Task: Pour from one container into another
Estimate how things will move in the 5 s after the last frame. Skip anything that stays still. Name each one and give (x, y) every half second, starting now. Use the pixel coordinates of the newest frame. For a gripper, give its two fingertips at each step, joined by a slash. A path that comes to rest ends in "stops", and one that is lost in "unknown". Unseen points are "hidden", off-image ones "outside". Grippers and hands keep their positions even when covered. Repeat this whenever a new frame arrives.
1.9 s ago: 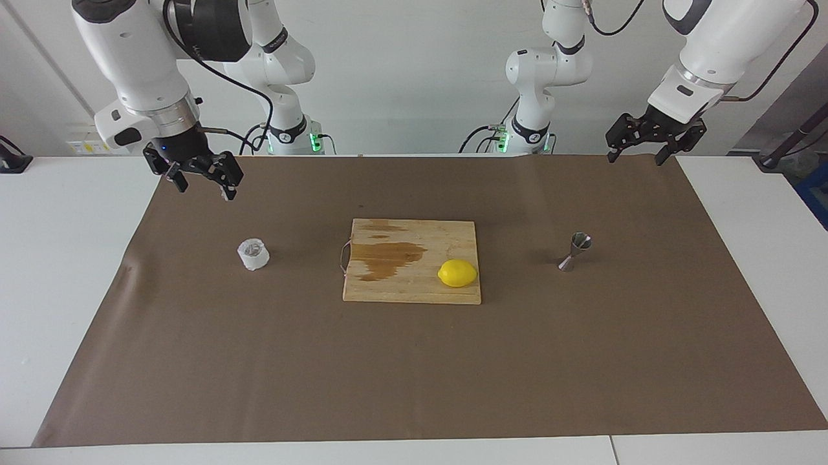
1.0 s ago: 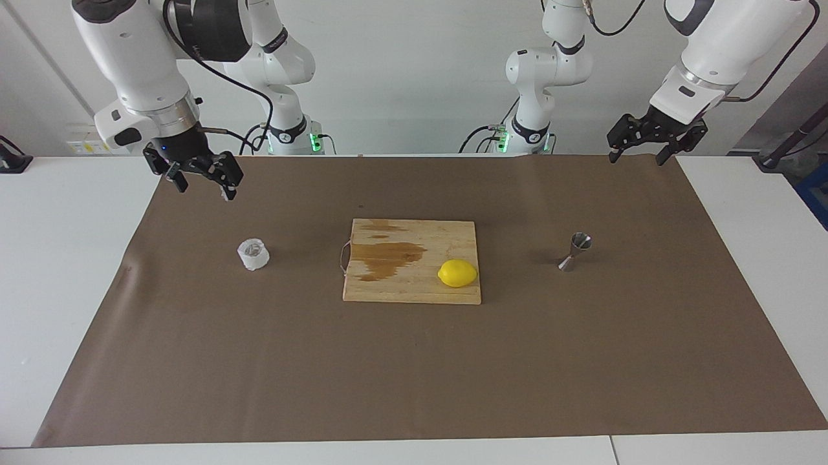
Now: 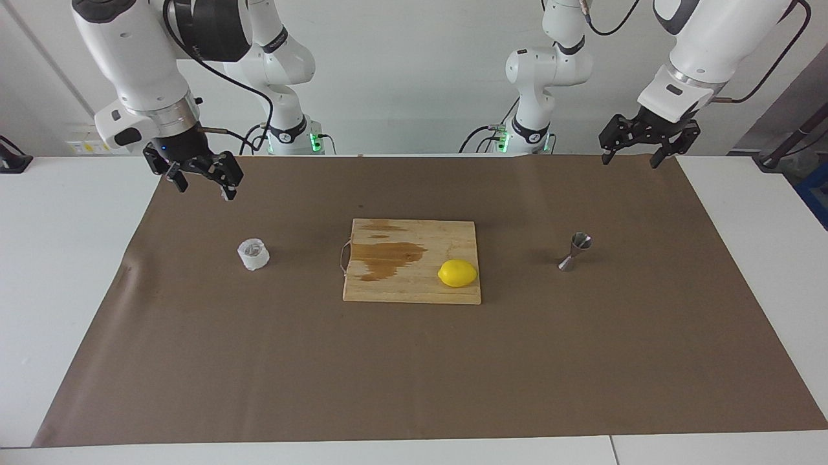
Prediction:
robot's left gripper: (608, 161)/(653, 164) (612, 164)/(655, 167) (616, 193)/(654, 194) (617, 208)/(648, 207) (621, 209)/(651, 208) (626, 210)/(654, 207) (620, 221)/(641, 215) (610, 233)/(620, 217) (605, 241)/(611, 223) (598, 245)/(598, 220) (589, 247)/(587, 221)

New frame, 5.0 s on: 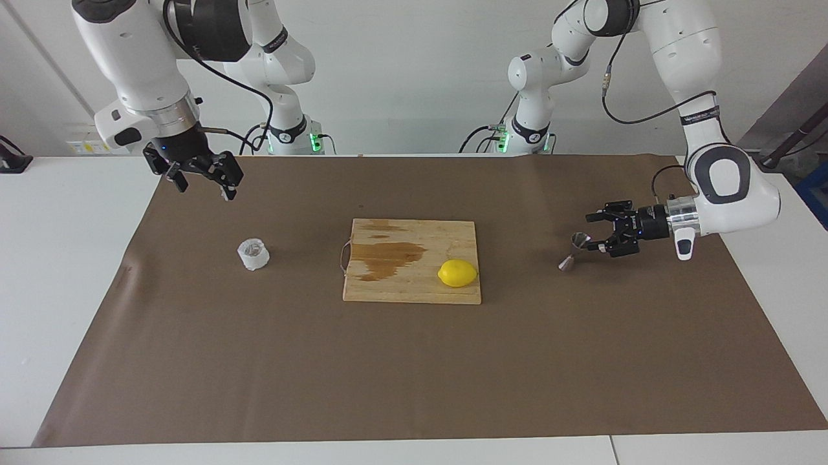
metal jigger: (574, 252) (574, 252) (574, 252) (574, 252) (574, 252) (574, 252) (574, 252) (573, 252) (572, 251) (564, 248) (514, 244)
robot's left gripper: (589, 247)/(587, 221) (585, 255)/(582, 228) (585, 258)/(580, 231) (585, 261)/(579, 233) (583, 261)/(577, 233) (579, 258)/(575, 235) (577, 256)/(573, 236) (575, 254)/(573, 238) (575, 253)/(572, 238) (567, 251)/(565, 235) (514, 249)/(513, 231)

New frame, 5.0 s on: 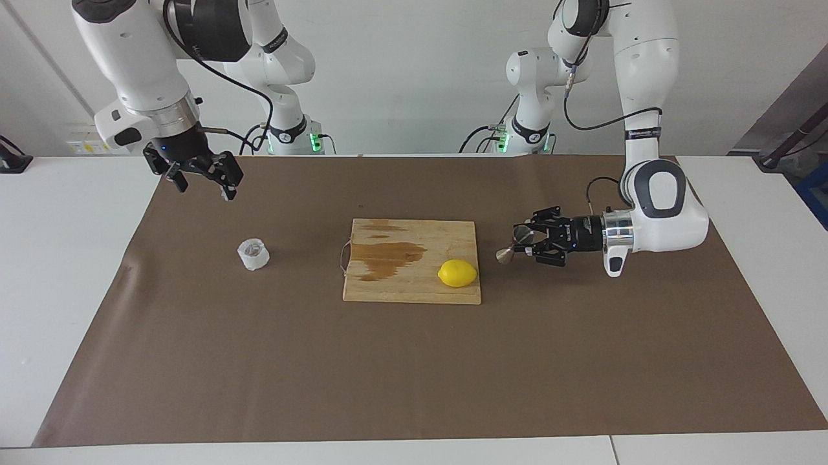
metal jigger: (515, 244) (468, 246) (418, 250) (393, 255) (391, 259) (389, 260) stops
robot's left gripper: (514, 248)/(514, 231) (471, 253)/(468, 234) (414, 259)/(409, 239) (395, 264)/(389, 245) (391, 267)/(386, 248) (389, 267)/(384, 249) (386, 265)/(383, 249) (384, 264)/(380, 247) (382, 264)/(379, 243) (379, 255)/(375, 227) (392, 232)/(388, 201)

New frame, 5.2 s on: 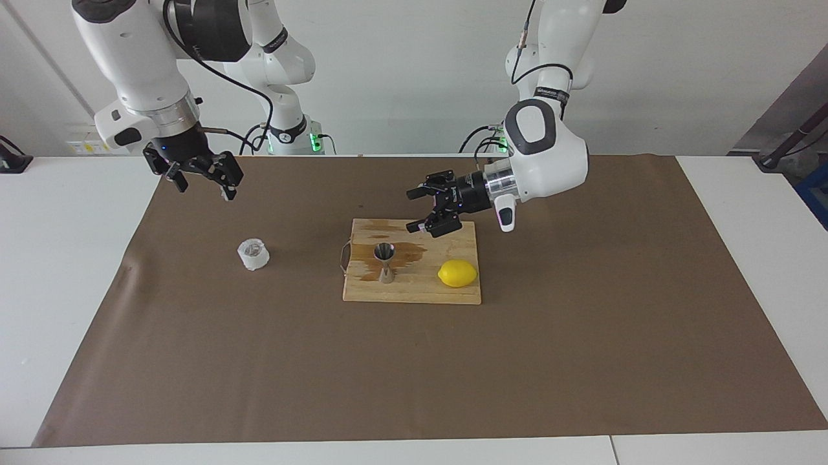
small translucent cup: (254, 254) (254, 254) (254, 254) (254, 254) (254, 254) (254, 254) (254, 254) (255, 253) (257, 251) (260, 251) (273, 252)
robot's left gripper: (411, 227)/(411, 197) (447, 225)/(457, 200) (467, 224)/(488, 209) (517, 224)/(549, 216) (597, 213)/(632, 209) (616, 176)/(655, 170) (619, 164)/(658, 159) (618, 172)/(657, 166) (619, 171)/(657, 165) (619, 169)/(658, 163) (622, 161)/(661, 155)
robot's right gripper: (186, 188)/(231, 195) (186, 188)/(231, 195) (188, 192)/(235, 184) (211, 208)/(243, 181) (235, 240)/(246, 209) (244, 264)/(246, 235) (245, 264)/(248, 236) (251, 267)/(254, 240) (256, 263)/(258, 249) (258, 264)/(261, 249) (269, 264)/(272, 250)

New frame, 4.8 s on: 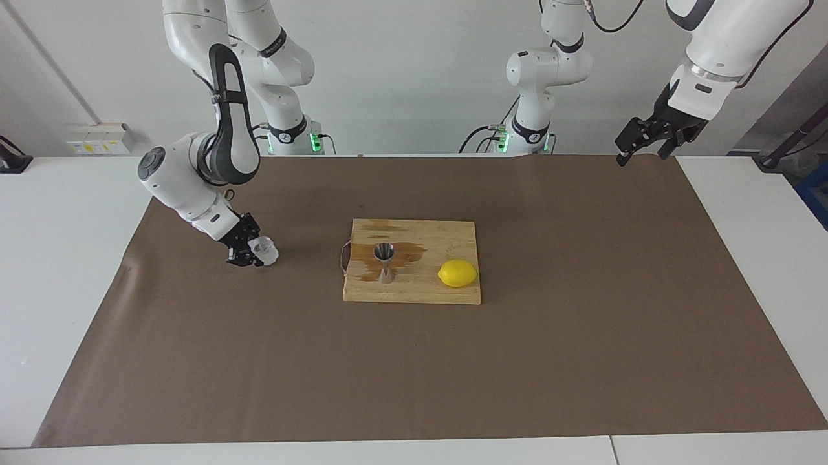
small translucent cup: (263, 252) (285, 251) (311, 247) (338, 243) (354, 244) (364, 247) stops
robot's right gripper: (262, 264)/(265, 250) (280, 264)/(284, 249) (309, 262)/(315, 247) (333, 255)/(340, 240) (346, 257)/(351, 242) (355, 259)/(357, 245) stops

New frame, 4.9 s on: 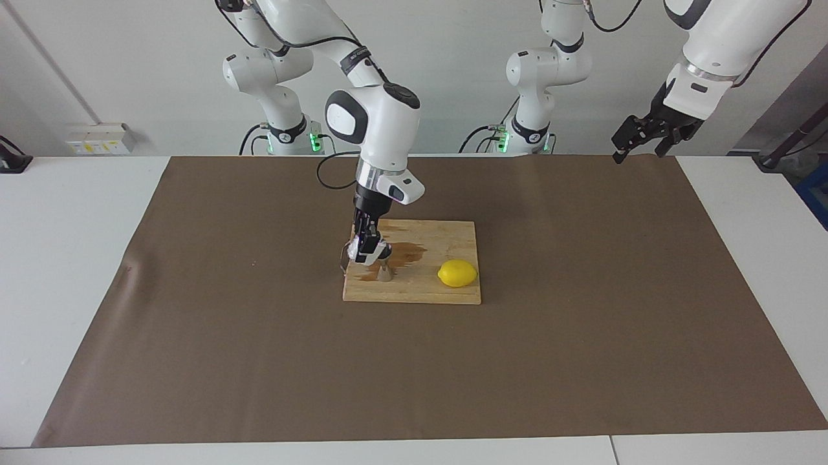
small translucent cup: (366, 251) (367, 249) (366, 248) (367, 248) (367, 247) (366, 248) (362, 245) (360, 243) (348, 245) (311, 254) (273, 252)
robot's right gripper: (361, 261)/(358, 248) (362, 260)/(359, 248) (360, 259)/(358, 246) (361, 259)/(357, 246) (364, 257)/(358, 246) (361, 258)/(355, 247) (355, 258)/(350, 246) (357, 252)/(355, 240) (342, 257)/(343, 243) (300, 270)/(303, 253) (268, 266)/(272, 250)

